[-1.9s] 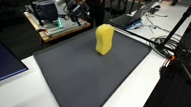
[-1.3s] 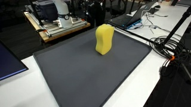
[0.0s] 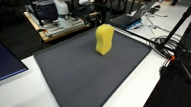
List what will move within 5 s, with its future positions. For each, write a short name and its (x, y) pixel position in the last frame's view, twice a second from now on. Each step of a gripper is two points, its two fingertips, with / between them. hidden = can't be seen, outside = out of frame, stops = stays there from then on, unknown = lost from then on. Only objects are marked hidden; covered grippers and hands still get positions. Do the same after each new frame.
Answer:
gripper: (91, 29)/(100, 26) (105, 13)/(113, 12) outside outside outside outside/(118, 3) (113, 0)/(112, 4) (114, 0)/(112, 4) (120, 2)/(114, 6) (123, 13)/(114, 14) (119, 22)/(110, 19)

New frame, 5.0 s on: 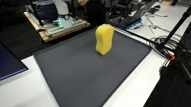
gripper: (119, 22)/(110, 19) (117, 24)/(109, 21) (117, 28)/(108, 24) (115, 32)/(106, 27) (113, 33)/(105, 28) (110, 33)/(106, 30) (108, 32)/(107, 32) (108, 32)/(107, 32) (109, 32)/(107, 31) (112, 33)/(105, 29) (114, 32)/(105, 27)

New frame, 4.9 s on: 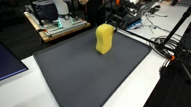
gripper: (114, 32)/(105, 27) (115, 28)/(106, 23) (119, 22)/(110, 18) (120, 13)/(113, 10) (126, 4)/(120, 4) (130, 3)/(123, 3) (133, 6)/(128, 3) (130, 13)/(127, 9) (127, 15)/(126, 11) (126, 13)/(127, 11) (118, 11)/(121, 11)

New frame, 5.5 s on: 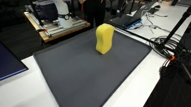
gripper: (117, 16)/(120, 18) (112, 18)/(115, 19) (112, 19)/(116, 21) (110, 20)/(115, 22) (105, 22)/(112, 22) (103, 24)/(110, 23) (100, 23)/(108, 21) (99, 15)/(106, 13) (97, 15)/(104, 10) (87, 24)/(96, 18) (81, 29)/(90, 24)

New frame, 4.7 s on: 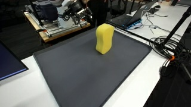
gripper: (83, 28)/(92, 22) (81, 29)/(90, 24) (80, 27)/(90, 21) (83, 23)/(93, 15) (86, 26)/(95, 19) (92, 28)/(100, 22) (95, 32)/(100, 26) (99, 31)/(103, 26) (102, 31)/(103, 28) (103, 30)/(103, 30) (103, 30)/(103, 30)

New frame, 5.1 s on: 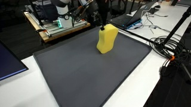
gripper: (103, 30)/(103, 30) (103, 30)/(103, 30) (102, 31)/(102, 31) (101, 32)/(101, 31) (101, 32)/(102, 31) (99, 33)/(101, 30) (97, 31)/(99, 27) (94, 29)/(97, 25) (89, 21)/(94, 16) (92, 11)/(101, 5) (92, 5)/outside

